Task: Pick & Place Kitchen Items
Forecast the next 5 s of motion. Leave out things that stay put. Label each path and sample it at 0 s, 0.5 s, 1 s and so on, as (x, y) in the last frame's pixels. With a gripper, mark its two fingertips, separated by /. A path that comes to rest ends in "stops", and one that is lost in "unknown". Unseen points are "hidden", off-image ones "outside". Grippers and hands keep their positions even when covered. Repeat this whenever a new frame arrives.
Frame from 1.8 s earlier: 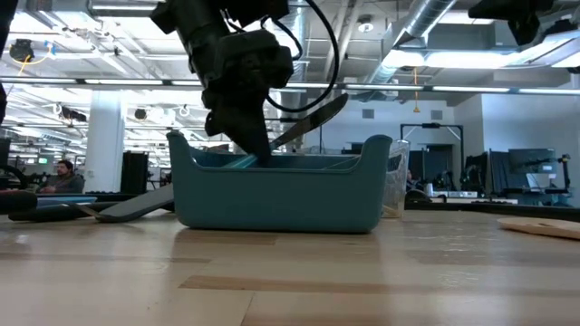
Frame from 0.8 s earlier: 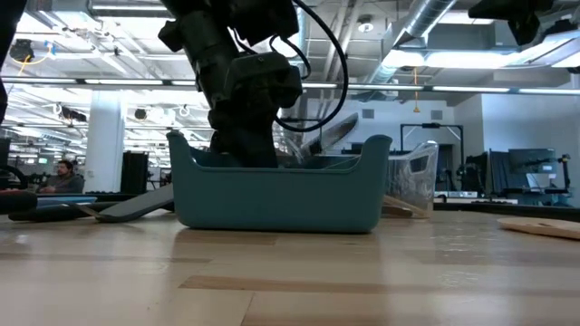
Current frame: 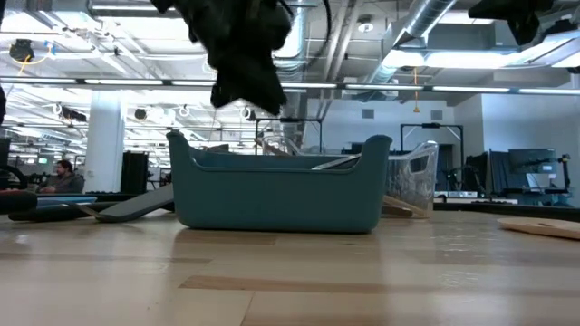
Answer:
black slotted spoon: (113, 209) (113, 209) (113, 209) (113, 209) (113, 209) (113, 209) (113, 209) (113, 209) (113, 209) (112, 208) (122, 194)
robot's left gripper: (280, 101)/(284, 93) (271, 12)/(275, 0) outside (212, 61)/(217, 56) (161, 89)/(164, 88) (147, 119)/(153, 118) (130, 168)/(150, 167) (150, 192)/(168, 191) (142, 204)/(158, 205) (151, 204)/(152, 204) (167, 182)/(169, 182)

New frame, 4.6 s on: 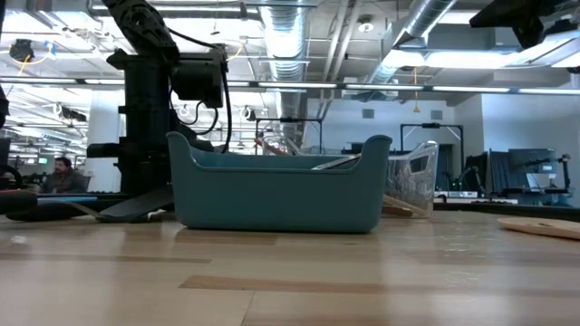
black slotted spoon: (111, 207) (131, 181) (173, 118) (211, 66) (267, 33) (303, 30) (326, 60) (334, 97) (338, 127) (342, 157) (344, 177)
robot's left gripper: (151, 204)/(153, 204) (173, 170)/(175, 170) (186, 108)/(187, 107) (223, 40)/(224, 39) outside outside (340, 36)/(341, 35) (347, 70)/(347, 70) (351, 117)/(352, 116) (351, 142)/(352, 142) (349, 140)/(358, 136)

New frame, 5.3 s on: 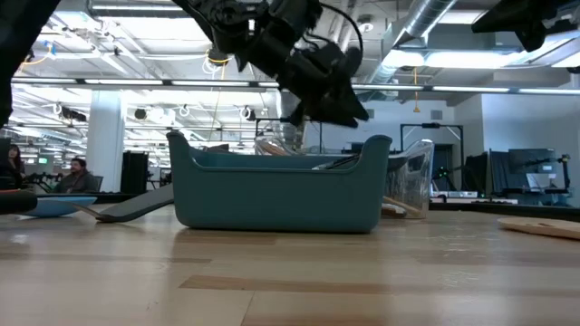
robot's left gripper: (357, 116)/(366, 110) (338, 12)/(340, 9) outside outside outside (39, 24)/(40, 23) outside outside outside outside outside

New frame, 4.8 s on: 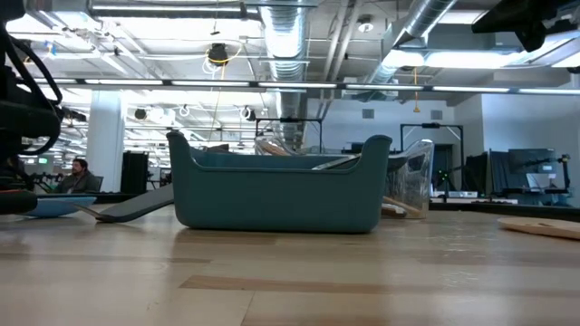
blue silicone spoon: (18, 206) (18, 206) (12, 202) (19, 193) (46, 170) (89, 139) (171, 99) (253, 58) (307, 48) (318, 83) (330, 118)
robot's left gripper: outside outside outside outside (54, 166)/(56, 166) (109, 133)/(110, 132) (197, 40)/(197, 39) outside (330, 29)/(331, 28) (343, 70)/(344, 70) (343, 114)/(344, 114)

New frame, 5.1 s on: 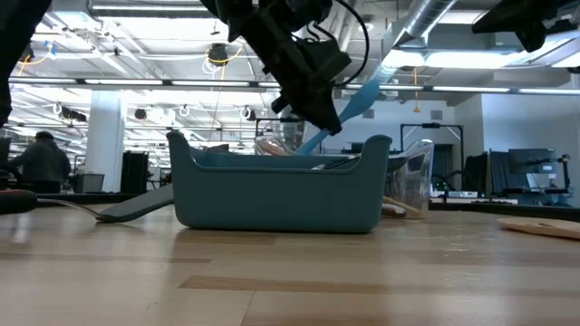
blue silicone spoon: (333, 125) (314, 149) (302, 165) hidden hidden hidden hidden hidden hidden hidden hidden
clear plastic bin: (343, 178) (318, 177) (306, 177) stops
robot's left gripper: (337, 120)/(338, 119) (320, 143)/(321, 143) (311, 157)/(312, 157) (315, 152)/(322, 150) (338, 129)/(346, 125) (330, 60)/(335, 55) outside outside outside outside outside
robot's right gripper: (471, 31)/(471, 31) (471, 32)/(471, 32) (473, 39)/(473, 39) stops

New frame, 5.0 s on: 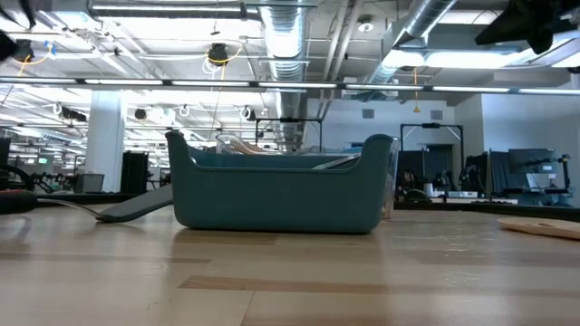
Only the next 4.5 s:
robot's left gripper: outside outside outside outside (24, 208)/(24, 208) outside outside outside outside outside
robot's right gripper: (475, 43)/(475, 43) (475, 43)/(475, 43) (475, 43)/(475, 43) (475, 43)/(475, 43) (475, 43)/(475, 43) (475, 43)/(475, 43) (475, 43)/(475, 43) (472, 47)/(472, 47) (465, 56)/(465, 56) (462, 61)/(462, 61)

